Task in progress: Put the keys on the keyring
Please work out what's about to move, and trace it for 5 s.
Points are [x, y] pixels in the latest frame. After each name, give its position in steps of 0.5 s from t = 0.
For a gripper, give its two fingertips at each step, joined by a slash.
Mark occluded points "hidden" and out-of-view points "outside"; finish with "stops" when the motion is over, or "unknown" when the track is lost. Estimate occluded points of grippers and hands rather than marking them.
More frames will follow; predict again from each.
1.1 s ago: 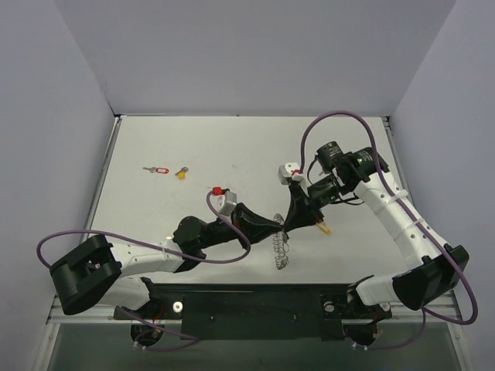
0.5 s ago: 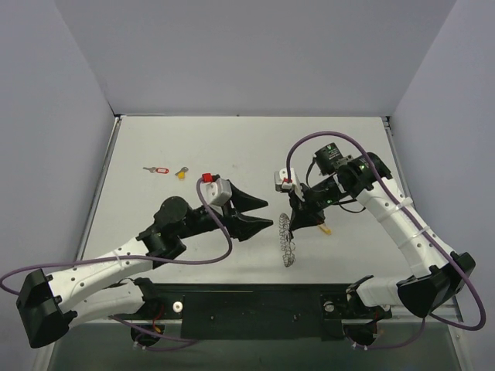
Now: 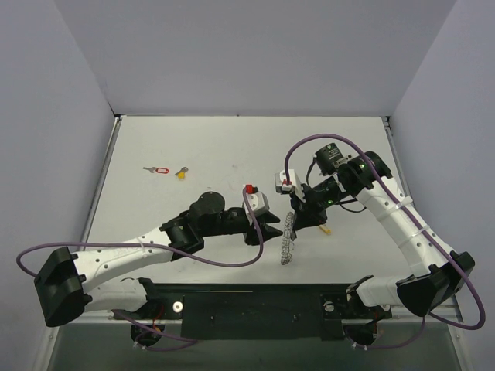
key with black tag: [295, 232] [294, 233] [294, 233] [294, 233] [294, 233] [290, 233] [283, 233] [284, 231] stops
robot's left gripper: [279, 220]/[283, 232] [288, 217]/[290, 225] [289, 221]/[291, 228] [290, 224]/[291, 229] [291, 224]/[292, 227] [292, 226]/[292, 226] [280, 228]/[280, 228] [280, 223]/[280, 223] stops
robot's right gripper: [294, 228]/[293, 226] [293, 229]/[293, 226] [293, 229]/[293, 227] [293, 229]/[292, 227] [293, 229]/[292, 227] [293, 230]/[293, 227] [294, 232]/[292, 220] [289, 233]/[286, 222] [287, 228]/[285, 220] [286, 225]/[285, 223] [282, 227]/[281, 225]

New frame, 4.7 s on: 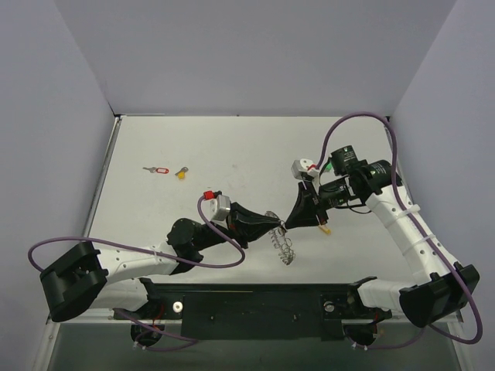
metal disc with wire keyrings: [279, 237] [279, 237] [274, 236] [266, 231] [262, 196] [314, 187] [335, 195] [350, 202] [354, 205] [358, 209] [358, 209]
key with black tag: [282, 230] [281, 228] [278, 228] hidden [258, 191] hidden hidden hidden hidden [359, 216] [359, 216]
robot's left gripper: [280, 221]/[280, 221] [280, 219]/[280, 219] [279, 221]/[279, 221] [267, 211]/[267, 211] [260, 173]/[260, 173] [323, 173]/[323, 173] [347, 185]/[347, 185] [352, 203]/[352, 203] [355, 214]/[360, 215] [296, 174]/[310, 181] [203, 157]/[221, 163]
robot's right gripper: [285, 227]/[284, 225] [280, 226]/[279, 224] [281, 213]/[281, 211] [299, 212]/[301, 202] [324, 202]/[332, 196] [359, 186]/[371, 186] [369, 184]/[381, 185] [366, 185]/[377, 187] [366, 185]/[377, 187] [363, 194]/[375, 193] [354, 194]/[373, 192]

